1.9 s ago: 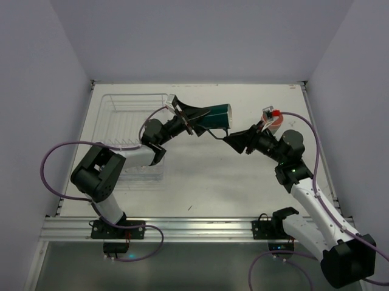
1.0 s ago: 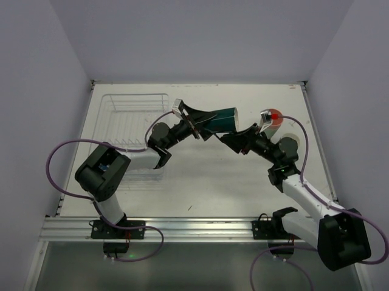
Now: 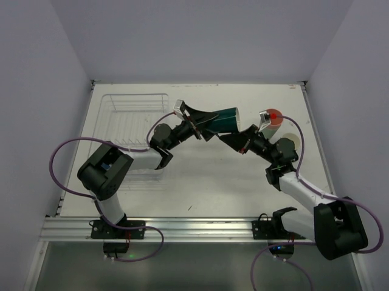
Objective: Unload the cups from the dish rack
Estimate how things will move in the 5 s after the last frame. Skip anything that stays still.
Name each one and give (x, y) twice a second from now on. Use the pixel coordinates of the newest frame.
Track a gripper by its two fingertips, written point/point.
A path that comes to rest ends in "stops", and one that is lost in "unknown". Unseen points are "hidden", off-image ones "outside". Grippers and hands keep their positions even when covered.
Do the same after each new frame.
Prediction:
dark green mug: (222, 122) (223, 127) (235, 127) (279, 126) (296, 128) hidden hidden hidden hidden hidden hidden
robot's left gripper: (223, 126)/(219, 115) (223, 132)/(219, 119) (202, 119)/(198, 110) (198, 103)/(200, 101) (200, 105)/(201, 103) (200, 105)/(201, 104) (201, 106)/(201, 105) (201, 107)/(201, 105) stops
robot's right gripper: (220, 137)/(221, 137) (222, 142)/(223, 142) (234, 142)/(235, 142) (279, 139)/(282, 140) (292, 145)/(295, 146) (292, 141)/(294, 143) (289, 143)/(291, 144) (287, 144)/(290, 145) (286, 147)/(289, 148) (286, 144)/(290, 147) (283, 140)/(295, 148)

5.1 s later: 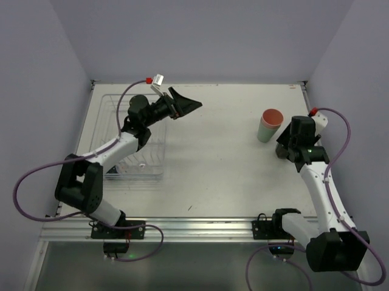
clear glass tumbler: (142, 165) (142, 165) (142, 165) (142, 165) hidden hidden hidden (181, 128) (196, 137) (196, 140) (200, 142)
robot's left gripper: (195, 106)/(201, 104) (157, 107)/(176, 107) (136, 150)/(157, 150) (136, 162)/(156, 160) (136, 171)/(156, 168) (140, 171)/(152, 170) (142, 140)/(155, 138) (185, 129)/(191, 130) (195, 139)/(193, 142) (197, 141)/(193, 143) (201, 144)/(197, 145)
robot's right gripper: (285, 137)/(297, 146) (255, 132)/(269, 136) (243, 134)/(257, 136) (243, 136)/(256, 137) (243, 138)/(256, 139) (243, 138)/(257, 139) (234, 138)/(248, 139) (226, 129)/(234, 131) (219, 133)/(221, 134) (215, 137)/(216, 137) (205, 143)/(206, 143)

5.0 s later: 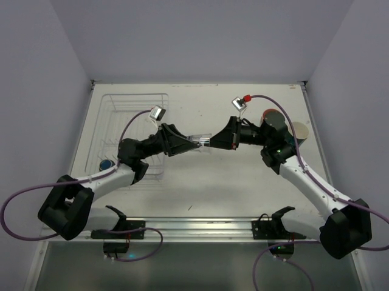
clear glass tumbler: (200, 142) (215, 134) (235, 133) (243, 144) (246, 153) stops
clear glass tumbler: hidden hidden (122, 167) (122, 167) (122, 167) (122, 167) (122, 167) (122, 167) (122, 167) (135, 145) (162, 133)
robot's left gripper: (201, 144)/(198, 145) (199, 147)/(193, 146) (155, 120)/(170, 119) (127, 141)/(148, 135) (116, 150)/(138, 142) (117, 157)/(139, 150) (113, 167)/(134, 158) (115, 170)/(134, 161) (123, 169)/(133, 165) (127, 154)/(136, 149) (164, 131)/(169, 128)
robot's right gripper: (205, 143)/(205, 143) (207, 137)/(207, 137) (244, 135)/(244, 135) (249, 152)/(249, 152) (252, 155)/(252, 155) (250, 151)/(257, 152) (252, 140)/(261, 141) (252, 140)/(261, 142) (252, 141)/(261, 143) (250, 141)/(259, 143) (220, 136)/(226, 138)

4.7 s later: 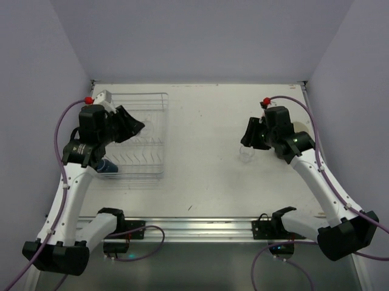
clear glass tumbler: (144, 129) (175, 136) (185, 140) (189, 143) (193, 137) (221, 142) (249, 147) (248, 150) stops
robot's left gripper: (135, 129)/(143, 125) (178, 137)/(180, 136) (181, 138)/(179, 139) (186, 141)/(184, 142) (183, 136)/(183, 138) (151, 128)/(166, 126) (148, 133)/(164, 131) (145, 137)/(162, 133) (118, 144)/(139, 136) (92, 160)/(113, 147) (96, 171)/(114, 157)
robot's right gripper: (242, 141)/(251, 142) (211, 137)/(215, 139) (206, 137)/(206, 140) (193, 144)/(193, 145) (194, 141)/(194, 141) (240, 138)/(240, 138) (255, 149)/(255, 149) (254, 151)/(255, 151) (252, 150)/(259, 151) (248, 138)/(257, 140) (239, 141)/(248, 142)

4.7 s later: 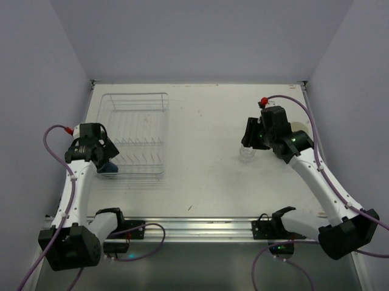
small blue mug: (106, 166) (106, 166) (106, 166) (107, 166) (109, 167) (111, 168) (111, 169) (113, 171) (118, 173) (118, 173) (122, 167)
robot's left gripper: (92, 169)/(112, 155) (96, 171)/(115, 157) (97, 171)/(115, 158) (99, 171)/(117, 158) (101, 171)/(115, 160) (104, 172)/(120, 159) (103, 173)/(119, 161) (105, 176)/(123, 165) (111, 180)/(127, 171) (113, 179)/(126, 170) (116, 171)/(130, 162)

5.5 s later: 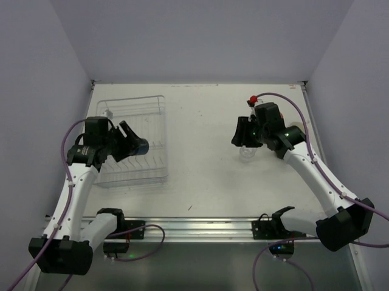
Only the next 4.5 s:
small blue mug: (139, 147) (167, 135) (183, 128) (185, 129) (189, 133) (189, 136) (190, 139) (191, 143) (192, 147) (194, 149)
robot's left gripper: (134, 152)/(145, 143) (172, 132)/(176, 128) (186, 129)/(184, 129) (189, 131)/(186, 131) (194, 134)/(191, 135) (195, 138)/(192, 137) (195, 143)/(192, 137) (195, 148)/(192, 140) (196, 153)/(194, 144) (198, 156)/(196, 147)
robot's right gripper: (233, 141)/(242, 141) (212, 137)/(218, 137) (201, 136)/(204, 137) (199, 130)/(199, 133) (194, 133)/(194, 135) (195, 132)/(197, 133) (201, 135)/(204, 134) (209, 137)/(212, 133) (207, 148)/(210, 142) (201, 146)/(204, 139)

